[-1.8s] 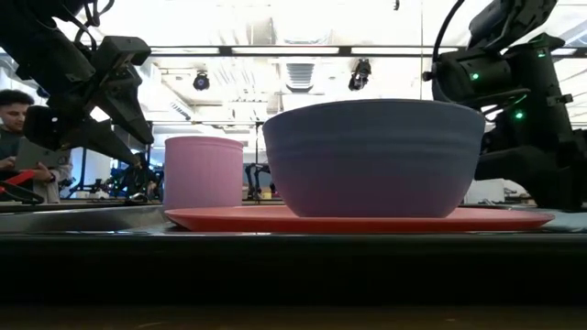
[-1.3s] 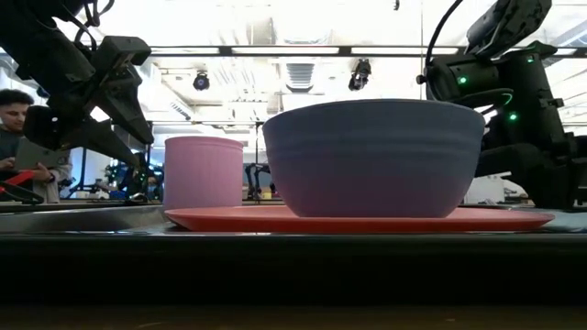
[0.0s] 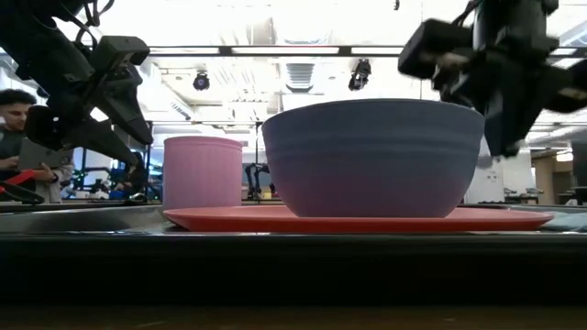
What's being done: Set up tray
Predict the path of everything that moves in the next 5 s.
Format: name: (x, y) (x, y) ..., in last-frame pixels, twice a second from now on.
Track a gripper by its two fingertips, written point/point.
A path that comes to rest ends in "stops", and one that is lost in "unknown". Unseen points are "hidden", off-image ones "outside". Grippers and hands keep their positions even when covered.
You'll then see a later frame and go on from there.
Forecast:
metal fork: (488, 161) (492, 188) (495, 210) stops
robot's left gripper: (137, 161)/(151, 146) (132, 163)/(145, 149) (131, 164)/(144, 150) (130, 165)/(143, 151) (131, 165)/(144, 151) (130, 165)/(143, 151) (127, 168)/(140, 155) (126, 168)/(139, 155) (124, 170)/(137, 157) (121, 171)/(134, 158) (125, 173)/(139, 162)
robot's right gripper: (501, 156)/(503, 156) (511, 212)/(512, 212) (498, 222)/(506, 223) (484, 160)/(514, 165) (546, 186)/(561, 180) (585, 196)/outside (556, 208)/(573, 202) (531, 221)/(548, 216) (521, 222)/(538, 219) (488, 188)/(497, 187) (543, 197)/(554, 192)

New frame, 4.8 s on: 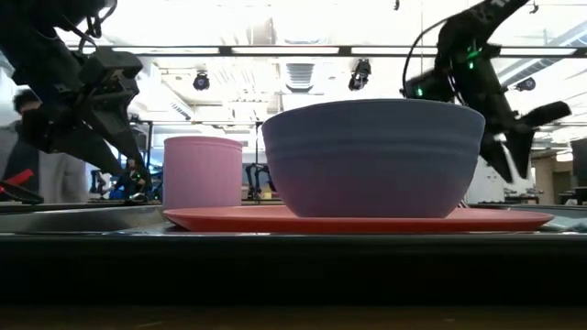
robot's right gripper: (512, 181)/(523, 178) (568, 214)/(578, 206) (569, 222)/(576, 216) (487, 219)/(494, 216) (411, 177)/(416, 176) (442, 192)/(450, 191) (485, 220)/(499, 212) (487, 227)/(492, 225) (482, 220)/(483, 220) (433, 178)/(433, 178) (466, 201)/(475, 200)

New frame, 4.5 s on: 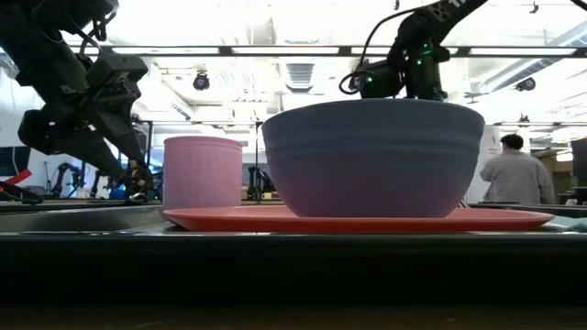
gray knife: hidden hidden hidden hidden hidden hidden (526, 125) (535, 185) (542, 215) (543, 220) (543, 221)
robot's right gripper: (433, 178)/(433, 178) (466, 201)/(475, 200) (452, 223)/(464, 221) (457, 227)/(458, 227) (439, 197)/(440, 197) (446, 143)/(448, 144) (499, 142)/(502, 143) (523, 192)/(526, 193) (535, 213)/(546, 215) (523, 176)/(561, 182) outside

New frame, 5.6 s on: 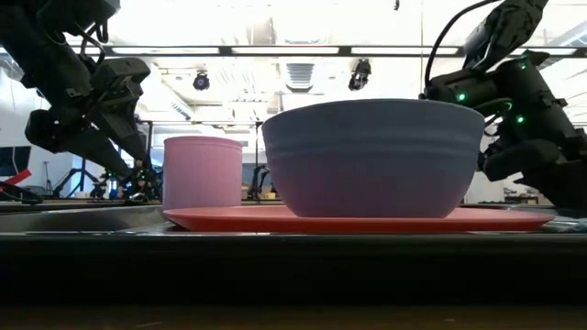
spoon with teal handle: hidden hidden (554, 183) (542, 172) (552, 213) stops
robot's left gripper: (130, 172)/(144, 161) (130, 172)/(144, 161) (130, 172)/(145, 160) (129, 172)/(144, 161) (130, 172)/(144, 161) (130, 172)/(144, 161) (140, 163)/(154, 149) (140, 136)/(152, 119) outside (171, 14)/outside (143, 40)/(130, 17)
robot's right gripper: outside outside (553, 181)/(554, 181) (525, 181)/(526, 181) (554, 223)/(558, 224) (540, 216)/(567, 218) (411, 119)/(430, 133) outside outside outside/(454, 21) (469, 49)/(465, 71)

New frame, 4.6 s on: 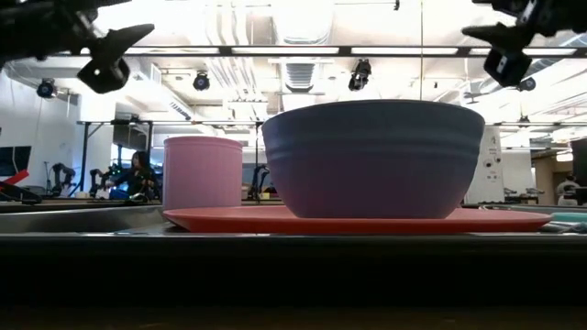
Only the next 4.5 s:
robot's left gripper: (159, 22)/outside (140, 43)/(127, 20) (141, 55)/(129, 33) (142, 63)/(131, 41) stops
robot's right gripper: (470, 4)/(461, 29) (467, 22)/(459, 43) (473, 31)/(462, 48) (471, 35)/(461, 50) stops

